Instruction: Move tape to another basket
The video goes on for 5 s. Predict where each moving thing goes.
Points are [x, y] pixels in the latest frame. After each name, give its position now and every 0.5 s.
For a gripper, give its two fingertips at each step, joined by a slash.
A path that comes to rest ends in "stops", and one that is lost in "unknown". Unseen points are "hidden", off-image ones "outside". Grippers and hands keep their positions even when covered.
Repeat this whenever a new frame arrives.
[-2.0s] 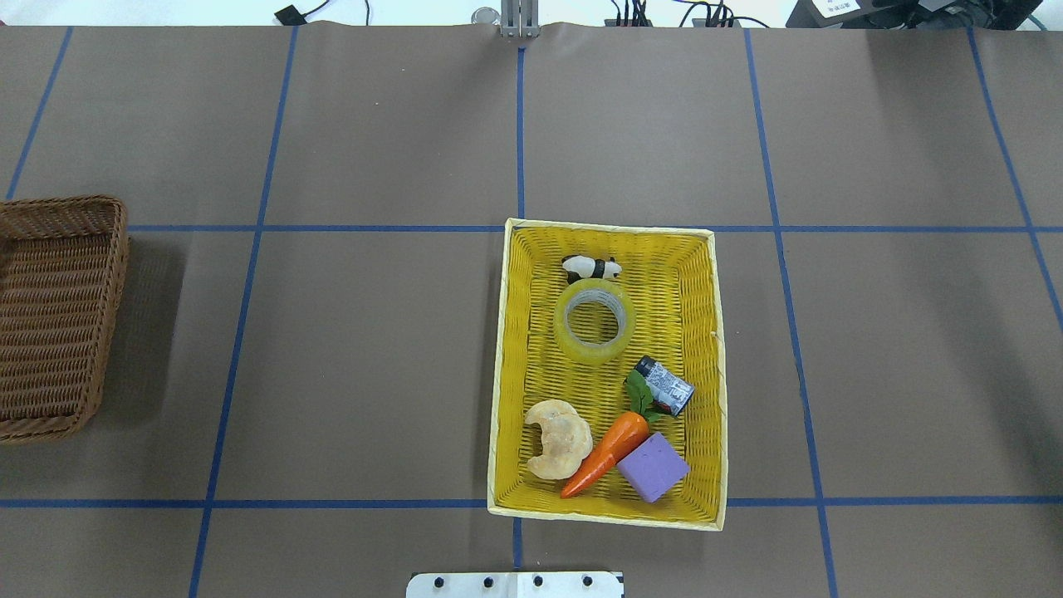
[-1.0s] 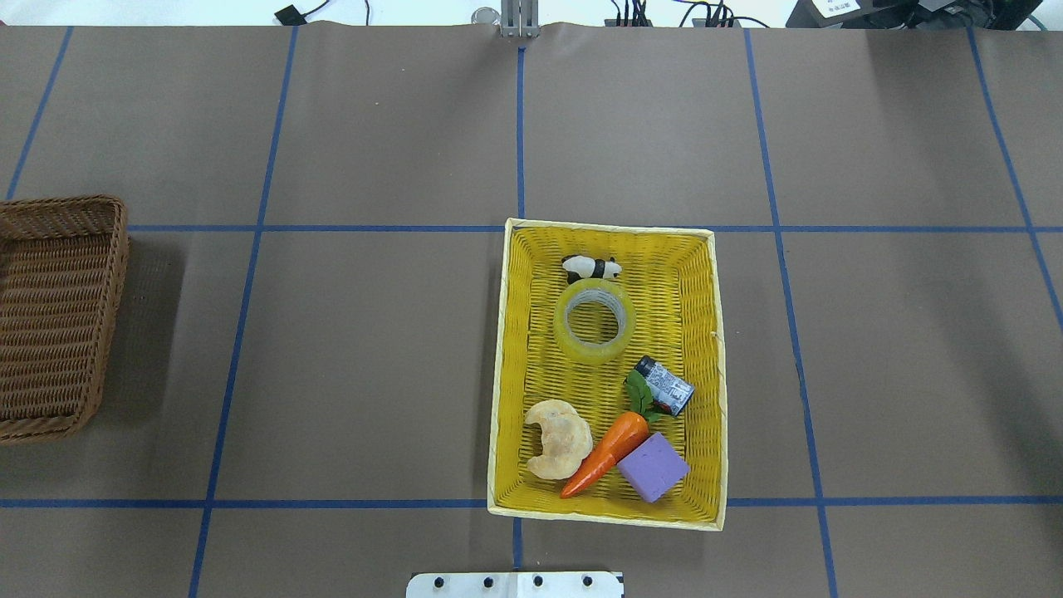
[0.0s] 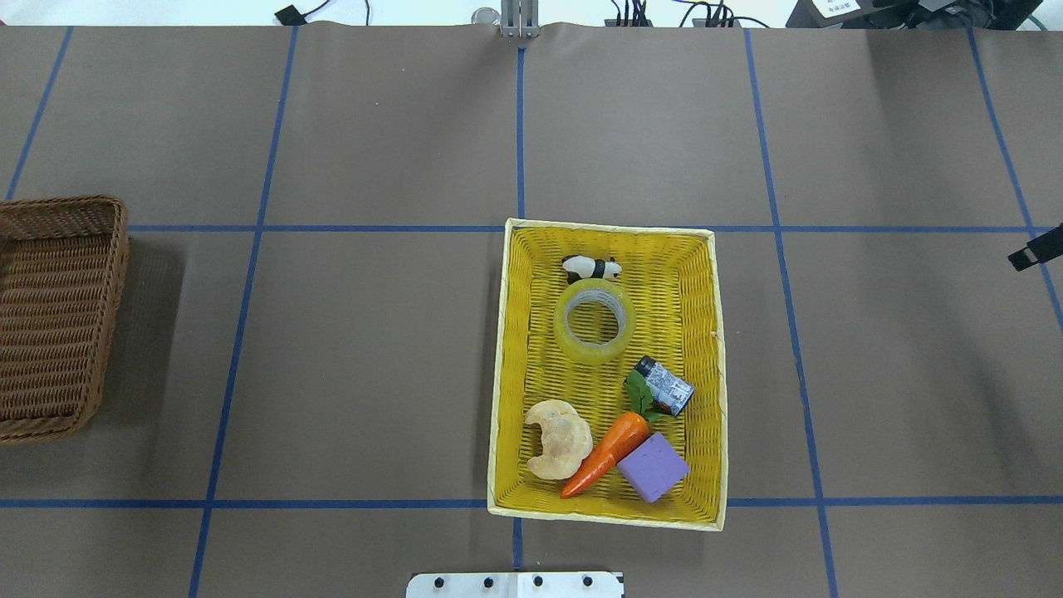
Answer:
yellow tape roll: [593, 321] [593, 321] [593, 321] [593, 321] [593, 321] [592, 320] [587, 316] [580, 292] [549, 263] [511, 243] [484, 245]
robot's left gripper: outside outside outside outside outside outside outside outside outside [43, 222]/[88, 220] [145, 223]/[181, 214]
robot's right gripper: [1003, 264]/[1049, 243] [800, 261]/[851, 244] [661, 302]/[719, 287] [618, 340]/[674, 323] [601, 338]/[654, 324] [596, 323]/[646, 315] [600, 320]/[633, 316] [603, 299]/[617, 299] [575, 270]/[588, 272] [538, 257]/[550, 262] [504, 257]/[514, 265]

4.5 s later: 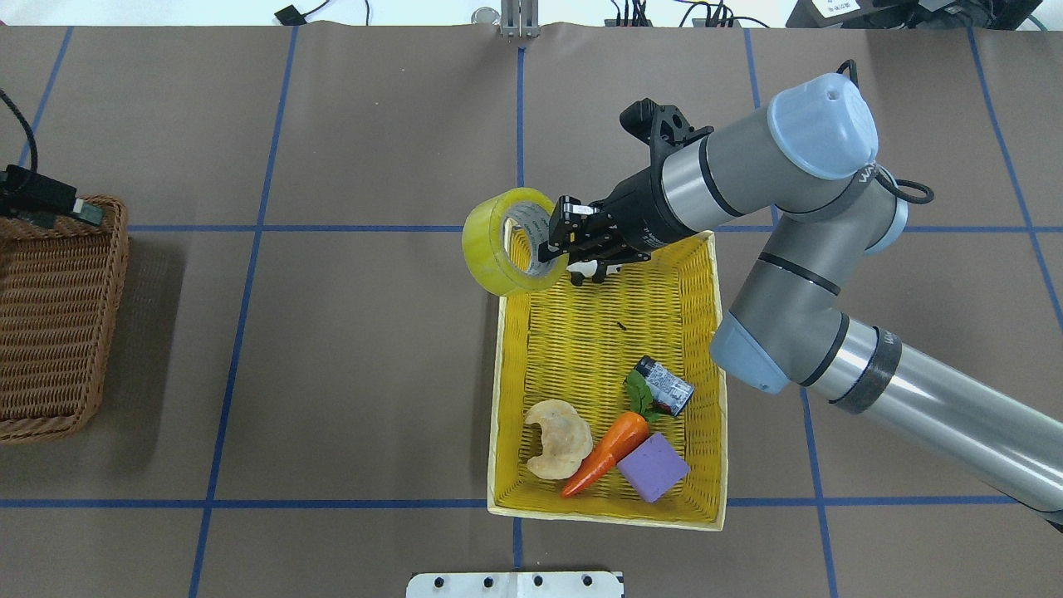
yellow tape roll: [512, 243] [486, 245] [463, 252] [451, 265] [445, 288] [442, 305] [432, 301] [429, 306] [427, 311] [405, 300] [343, 258]
robot's left gripper: [38, 222]/[83, 221] [143, 223]/[179, 214] [237, 234]/[264, 210] [354, 245]/[358, 187] [391, 270]/[388, 209] [397, 288]/[393, 225] [415, 302]/[411, 244] [435, 299]/[434, 266] [434, 298]/[432, 270] [430, 287]/[429, 269] [410, 276]/[407, 256]
robot's right gripper: [539, 257]/[552, 262] [505, 257]/[516, 265] [480, 272]/[489, 281] [466, 281]/[473, 291] [459, 322]/[465, 333] [454, 329]/[459, 341] [443, 325]/[449, 337] [443, 325]/[449, 337] [441, 308]/[455, 340] [463, 285]/[480, 339] [514, 262]/[526, 317]

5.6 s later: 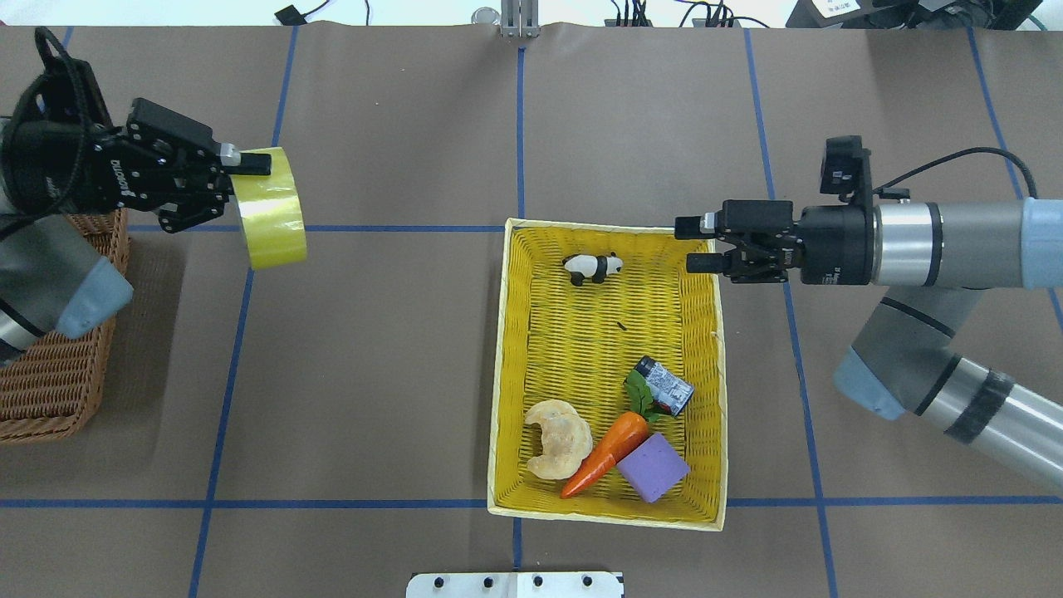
yellow tape roll: [267, 208] [124, 189] [34, 184] [3, 195] [18, 240] [34, 287] [33, 311] stops
robot's left gripper: [274, 181]/[271, 163] [120, 135]/[123, 119] [45, 172]/[52, 161] outside/[7, 172] [30, 238]/[42, 230] [45, 279]/[59, 270] [48, 301]/[63, 293] [37, 314]/[56, 305] outside/[54, 274] outside outside
robot's right gripper: [674, 227]/[683, 259] [812, 189]/[830, 212] [930, 168]/[962, 180] [985, 177]/[1029, 178] [1005, 196]/[1055, 189] [996, 203]/[1050, 196] [993, 211]/[1049, 205] [989, 215]/[1046, 209] [992, 210]/[1049, 205] [1016, 206]/outside outside

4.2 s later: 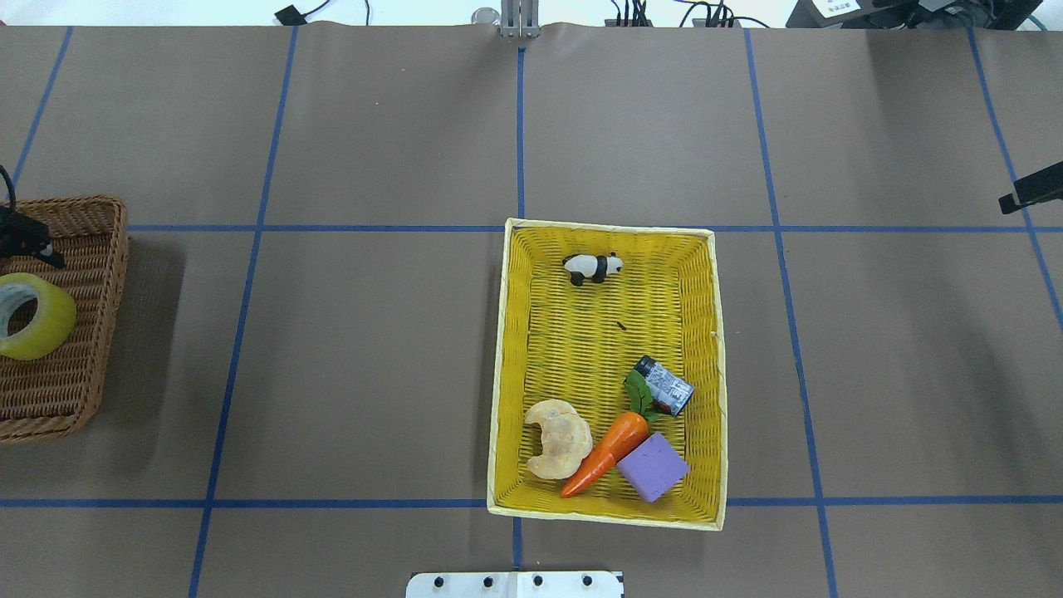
robot's left gripper: outside/[31, 250] outside outside outside outside outside outside outside outside outside outside
robot's right gripper: [995, 209]/[1051, 204] [1052, 201]/outside outside outside outside outside outside outside outside outside outside

